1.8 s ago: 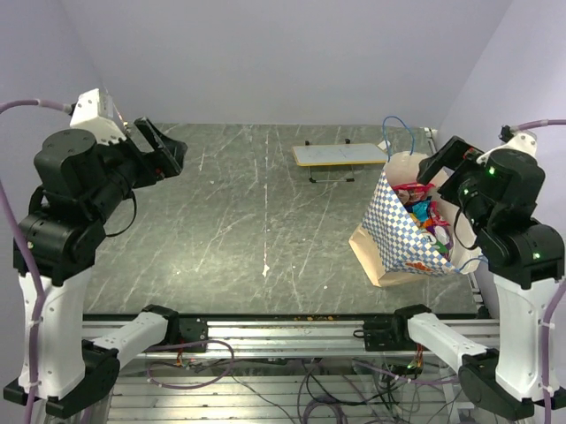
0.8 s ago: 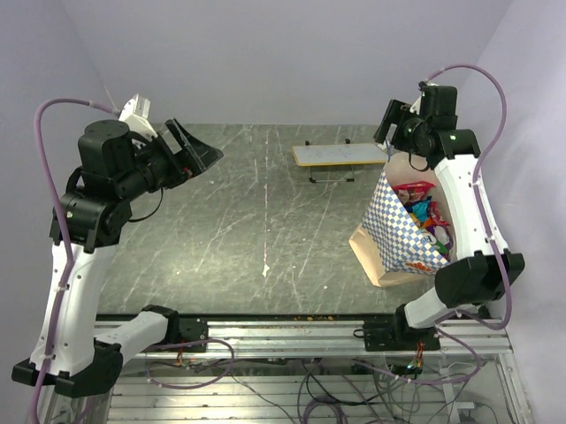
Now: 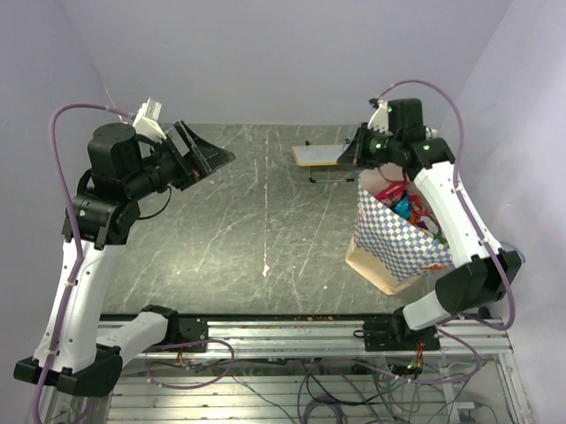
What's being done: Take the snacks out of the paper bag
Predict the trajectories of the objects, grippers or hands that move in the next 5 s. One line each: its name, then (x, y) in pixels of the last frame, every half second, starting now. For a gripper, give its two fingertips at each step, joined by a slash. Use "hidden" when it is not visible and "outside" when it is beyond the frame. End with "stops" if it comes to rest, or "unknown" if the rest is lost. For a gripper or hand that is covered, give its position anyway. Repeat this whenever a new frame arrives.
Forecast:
blue checkered paper bag: (407, 228) (366, 226) (365, 226) (364, 226) (364, 226) (359, 225) (342, 224) (335, 224) (335, 224) (333, 222) (326, 221)
red REAL crisp bag: (392, 196) (322, 212) (321, 210) (321, 209) (321, 209) (318, 206) (304, 201) (297, 201) (297, 201) (294, 202) (289, 203)
purple snack pouch: (428, 224) hidden (361, 205) (361, 205) (361, 205) (359, 205) (349, 206) (343, 205) (343, 205) (341, 204) (337, 202)
green and yellow Fox's candy bag: (424, 234) (365, 222) (366, 220) (367, 220) (367, 220) (365, 219) (354, 220) (346, 219) (346, 219) (340, 219) (334, 216)
robot's left gripper: (214, 167)/(233, 155) (216, 187)/(231, 175) (230, 191)/(241, 176) (268, 200)/(283, 189) (294, 210)/(303, 204) (292, 190)/(292, 190) (264, 178)/(264, 178) (259, 181)/(259, 181) (258, 185)/(258, 185) (258, 188)/(258, 188) (251, 191)/(263, 181)
robot's right gripper: (338, 162)/(338, 162) (278, 205)/(285, 204) (335, 185)/(366, 187) (387, 183)/(425, 192) (367, 177)/(408, 177) (412, 163)/(453, 170) (418, 167)/(458, 174) (409, 186)/(447, 195) (402, 182)/(413, 187) (406, 170)/(406, 170) (404, 157)/(404, 157)

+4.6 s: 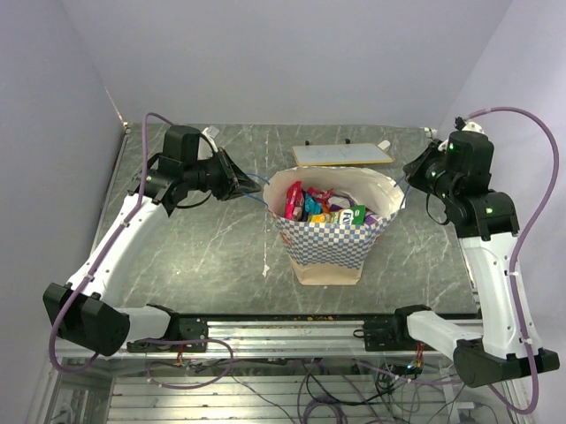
blue checkered paper bag: (333, 222) (325, 221) (326, 220) (328, 220) (329, 220) (341, 217) (348, 217) (342, 219) stops
red REAL crisp bag: (294, 202) (287, 204) (290, 204) (294, 203) (294, 203) (305, 208) (314, 216) (311, 221) stops
purple snack pouch: (341, 204) (336, 201) (339, 201) (344, 201) (345, 201) (352, 198) stops
green and yellow Fox's candy bag: (339, 219) (333, 216) (336, 214) (340, 213) (341, 213) (349, 210) (355, 216) (349, 217) stops
robot's left gripper: (259, 188)/(259, 187) (247, 194)/(261, 182) (223, 193)/(247, 179) (228, 193)/(253, 176) (208, 205)/(236, 192) (256, 192)/(256, 192) (288, 223)/(288, 223) (279, 225)/(284, 223) (261, 185)/(286, 182) (298, 199)/(315, 197) (308, 218)/(322, 218)
robot's right gripper: (407, 166)/(407, 167) (402, 156)/(402, 156) (402, 151)/(402, 151) (409, 153)/(409, 153) (406, 153)/(406, 153) (409, 143)/(409, 143) (375, 141)/(375, 141) (362, 140)/(362, 140) (379, 143)/(379, 143) (380, 144)/(380, 144) (383, 150)/(383, 150)

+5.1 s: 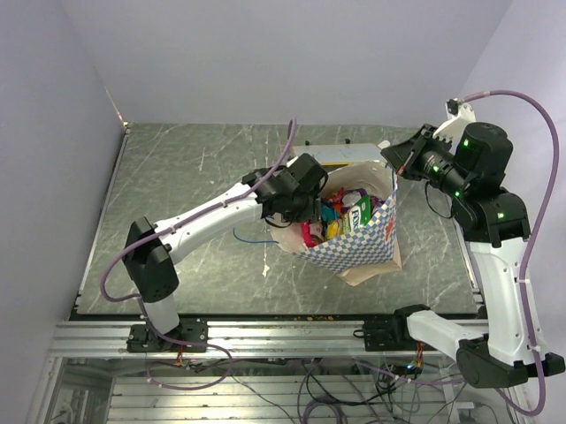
red REAL crisp bag: (311, 224) (312, 228) (316, 224) (307, 202) (293, 173) (246, 134) (222, 145) (213, 154) (208, 161) (196, 168) (195, 169)
green and yellow Fox's candy bag: (349, 220) (350, 221) (356, 226) (353, 230) (345, 233) stops
robot's left gripper: (301, 220)/(319, 220) (302, 224)/(314, 225) (319, 210)/(319, 210) (332, 185)/(332, 185) (305, 131)/(305, 131) (218, 84)/(218, 84) (201, 110)/(201, 110) (219, 111)/(219, 111) (183, 143)/(183, 143) (153, 174)/(168, 152) (234, 189)/(256, 176)
robot's right gripper: (383, 150)/(383, 150) (385, 152)/(386, 152) (392, 159)/(392, 159) (399, 161)/(400, 161) (404, 166)/(404, 167) (405, 170)/(405, 170) (399, 168)/(399, 168) (396, 165)/(396, 165) (389, 161)/(389, 161) (388, 164)/(388, 164) (395, 163)/(395, 163)

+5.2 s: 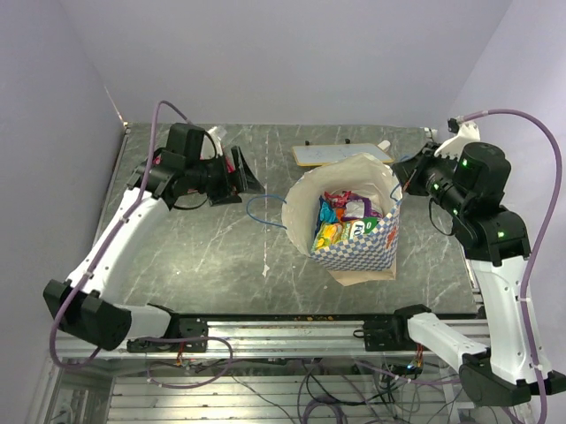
blue checkered paper bag: (343, 218) (343, 219) (360, 212) (357, 211) (353, 213) (353, 213) (351, 215) (349, 220) (349, 223) stops
green and yellow Fox's candy bag: (346, 232) (345, 232) (352, 228) (357, 230) (357, 231) (359, 233) (358, 236) (355, 239) stops
robot's left gripper: (242, 200)/(264, 190) (272, 214)/(272, 214) (315, 223)/(315, 223) (303, 245)/(303, 245) (305, 245)/(305, 245) (313, 244)/(313, 244) (273, 215)/(294, 226) (326, 215)/(345, 229) (333, 221)/(349, 228) (341, 214)/(356, 218) (337, 216)/(358, 218)
robot's right gripper: (394, 165)/(395, 165) (401, 151)/(401, 151) (407, 121)/(408, 121) (359, 154)/(359, 154) (368, 155)/(368, 155) (384, 159)/(385, 159) (378, 173)/(379, 173) (381, 166)/(381, 166) (381, 167)/(381, 167) (380, 173)/(380, 173) (384, 181)/(384, 181)

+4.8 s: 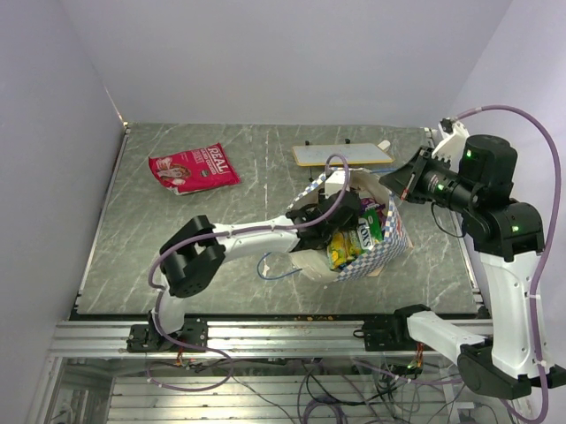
blue checkered paper bag: (349, 225) (349, 227) (354, 233) (337, 238) stops
purple snack pouch: (363, 208) (364, 209) (365, 215) (356, 214) (345, 198) (294, 174) (239, 144) hidden hidden hidden hidden
green and yellow Fox's candy bag: (355, 241) (353, 243) (350, 250) (340, 255) stops
robot's left gripper: (339, 212)/(357, 214) (344, 218)/(354, 219) (348, 220)/(348, 220) (348, 225)/(348, 225) (331, 205)/(331, 205) (280, 183)/(280, 183) (235, 156)/(235, 156) (207, 151)/(207, 151) (187, 147)/(187, 147) (201, 179)/(201, 179) (199, 177)/(219, 170)
robot's right gripper: (381, 179)/(382, 179) (385, 184)/(386, 184) (394, 185)/(394, 185) (392, 178)/(392, 178) (393, 175)/(393, 175) (392, 174)/(392, 174) (377, 175)/(377, 175) (371, 179)/(371, 179) (376, 171)/(376, 171) (378, 164)/(378, 164) (372, 165)/(372, 165)

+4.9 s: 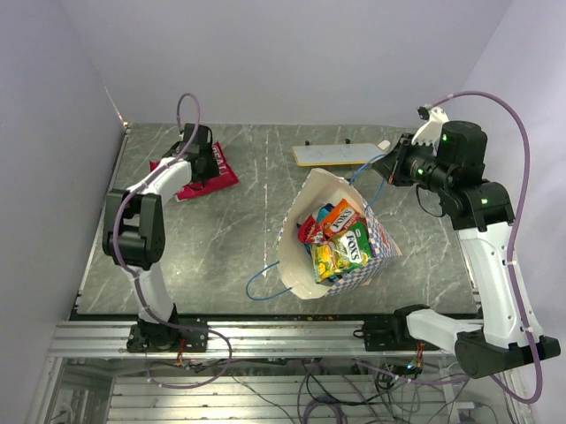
green and yellow Fox's candy bag: (342, 252) (343, 252) (343, 252) (343, 251) (342, 251) (342, 250) (343, 240) (339, 223) (301, 179) (222, 133) (182, 134)
robot's left gripper: (201, 180)/(216, 176) (218, 191)/(239, 179) (278, 217)/(299, 219) (304, 239)/(318, 251) (310, 263)/(326, 279) (310, 269)/(332, 287) (322, 266)/(324, 268) (325, 250)/(328, 252) (300, 229)/(303, 231) (216, 158)/(220, 158) (180, 169)/(183, 169)
robot's right gripper: (374, 165)/(374, 165) (369, 174)/(369, 174) (367, 172)/(367, 172) (379, 158)/(379, 158) (378, 159)/(378, 159) (382, 160)/(382, 160) (388, 167)/(388, 167) (390, 162)/(390, 162) (386, 158)/(386, 158) (377, 159)/(377, 159) (371, 159)/(371, 159)

